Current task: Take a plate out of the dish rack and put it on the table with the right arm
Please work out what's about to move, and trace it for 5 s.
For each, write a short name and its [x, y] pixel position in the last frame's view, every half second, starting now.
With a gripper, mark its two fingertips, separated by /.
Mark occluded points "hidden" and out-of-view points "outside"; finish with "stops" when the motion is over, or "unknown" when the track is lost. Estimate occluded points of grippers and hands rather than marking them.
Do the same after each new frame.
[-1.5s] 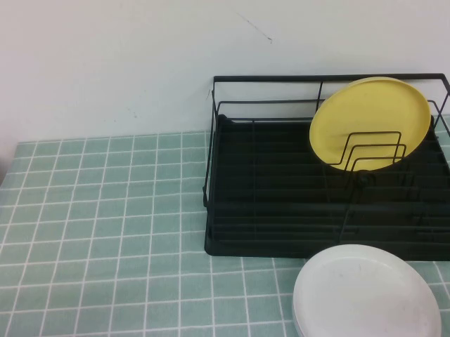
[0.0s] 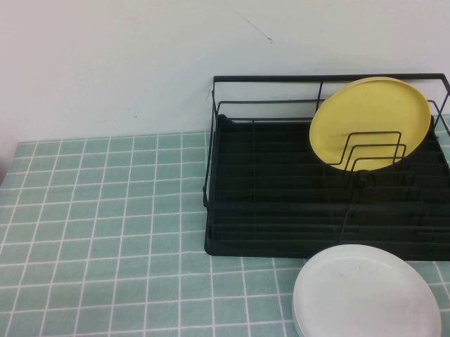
yellow plate: [370, 124] [370, 124] [370, 124] [370, 124] [370, 124] [370, 124] [370, 124] [370, 123] [365, 118] [393, 55] [393, 207]
robot's right gripper: outside outside outside outside [442, 99]/outside [402, 89]/[415, 71] [398, 91]/[411, 73] [388, 93]/[400, 76] [387, 90]/[393, 82] [444, 17]/[449, 10] outside

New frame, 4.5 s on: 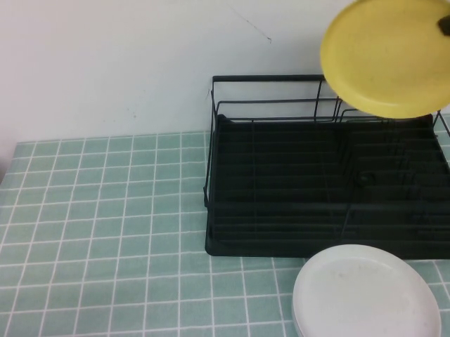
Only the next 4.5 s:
yellow plate: [393, 55] [393, 207] [373, 290] [369, 288] [369, 292] [367, 298] stops
robot's right gripper: [444, 17]/[449, 10] outside [420, 277]/[426, 276] [412, 273]/[417, 272] [417, 286]/[435, 283] [447, 297]/outside outside outside outside outside

